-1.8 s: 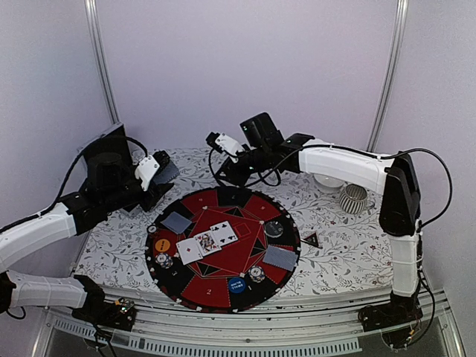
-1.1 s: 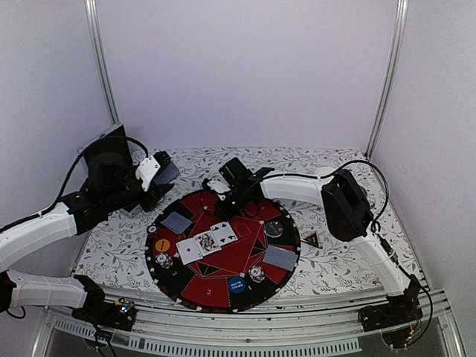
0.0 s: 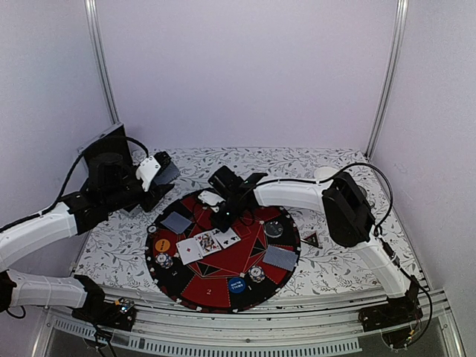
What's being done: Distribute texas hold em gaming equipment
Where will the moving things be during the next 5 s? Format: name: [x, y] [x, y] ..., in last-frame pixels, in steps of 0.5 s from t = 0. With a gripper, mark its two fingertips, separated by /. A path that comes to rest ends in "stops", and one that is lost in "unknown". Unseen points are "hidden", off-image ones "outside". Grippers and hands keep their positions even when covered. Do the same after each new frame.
blue-backed card deck: [165, 173] [170, 176] [172, 180] stops
blue-backed playing card: [166, 172] [170, 175] [173, 180] [173, 180] [175, 177] [176, 176] [176, 175] [176, 175] [176, 175] [176, 178] [176, 179]
robot's left gripper: [164, 174]/[172, 185] [170, 177]/[178, 189] [175, 181]/[182, 194] stops
robot's right gripper: [213, 227]/[214, 226] [192, 166]/[206, 155] [179, 181]/[194, 169] [175, 179]/[191, 169] [184, 176]/[191, 171] [191, 170]/[191, 170] [196, 165]/[196, 164] [185, 174]/[185, 173] [185, 175]/[185, 175] [181, 178]/[181, 178] [178, 185]/[183, 178]

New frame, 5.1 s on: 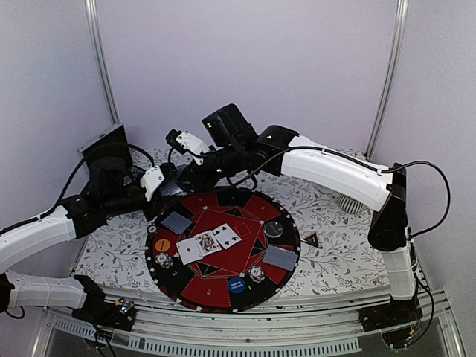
robot's right gripper: [177, 185]/[184, 177] [178, 180]/[185, 172] [182, 175]/[183, 175] [176, 183]/[177, 183] [171, 188]/[174, 181] [171, 192]/[180, 174] [178, 184]/[195, 158] [277, 167]/[303, 159] [299, 236]/[324, 229] [299, 239]/[319, 234] [301, 238]/[318, 234]

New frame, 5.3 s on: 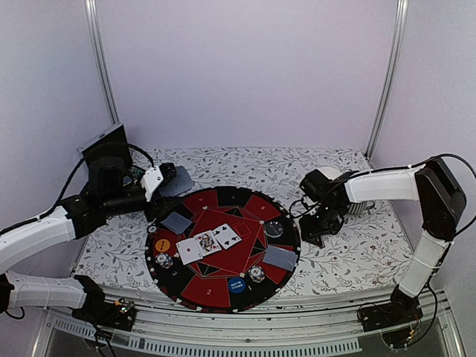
triangular all-in marker: [313, 239] [298, 226] hidden hidden hidden hidden hidden hidden hidden hidden hidden
robot's right gripper: [304, 237]/[321, 233] [268, 225]/[284, 217] [210, 267]/[222, 253] [196, 291]/[206, 274] [197, 302]/[206, 284] [204, 309]/[212, 291] [201, 306]/[210, 288] [201, 302]/[211, 285] [203, 304]/[213, 287] [214, 313]/[223, 295] [221, 313]/[228, 294]

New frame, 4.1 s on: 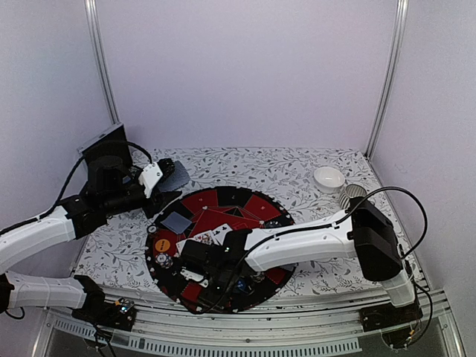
blue-backed playing card: [174, 176] [174, 176] [175, 176] [175, 176] [177, 181] [177, 181] [177, 181] [184, 166] [225, 155] [250, 184] [248, 200]
robot's right gripper: [208, 308]/[217, 290] [218, 314]/[226, 295] [222, 314]/[231, 291] [211, 307]/[223, 280] [212, 192]/[225, 186] [187, 176]/[195, 173] [187, 179]/[187, 178] [195, 165]/[196, 165] [216, 151]/[216, 151] [258, 189]/[258, 189] [254, 219]/[254, 219]

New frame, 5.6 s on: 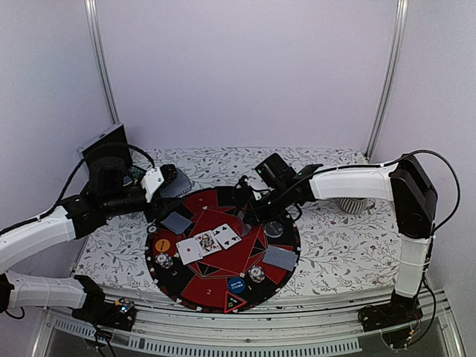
clubs playing card: [227, 236] [221, 237] [216, 239] stops
blue-backed playing card: [246, 222] [234, 230] [234, 225] [236, 197] [234, 164] [255, 214] [249, 212] [245, 224] [243, 231] stops
robot's right gripper: [244, 222]/[245, 222] [236, 228]/[237, 228] [237, 221]/[237, 221] [239, 193]/[239, 193] [242, 161]/[242, 160] [262, 217]/[263, 217] [255, 210]/[256, 211] [251, 219]/[253, 223] [244, 236]/[250, 243] [229, 204]/[241, 204] [239, 230]/[256, 222]

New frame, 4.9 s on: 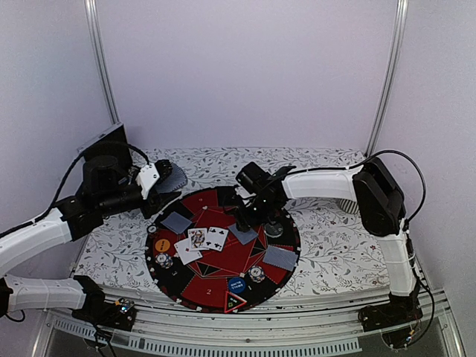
clubs playing card: [216, 239] [216, 239] [216, 239] [225, 240] stops
blue-backed card deck: [170, 177] [170, 176] [165, 170] [164, 168] [163, 167] [159, 165] stops
robot's left gripper: [173, 180]/[180, 193] [173, 179]/[180, 192] [164, 169]/[173, 180] [162, 167]/[172, 178] [163, 167]/[172, 179] [156, 166]/[166, 176] stops
robot's right gripper: [238, 228]/[255, 221] [225, 232]/[238, 223] [197, 234]/[201, 231] [208, 244]/[211, 242] [210, 248]/[212, 245] [184, 239]/[187, 235] [188, 247]/[190, 244] [195, 250]/[197, 246] [194, 225]/[198, 222] [195, 233]/[197, 231] [192, 231]/[194, 229]

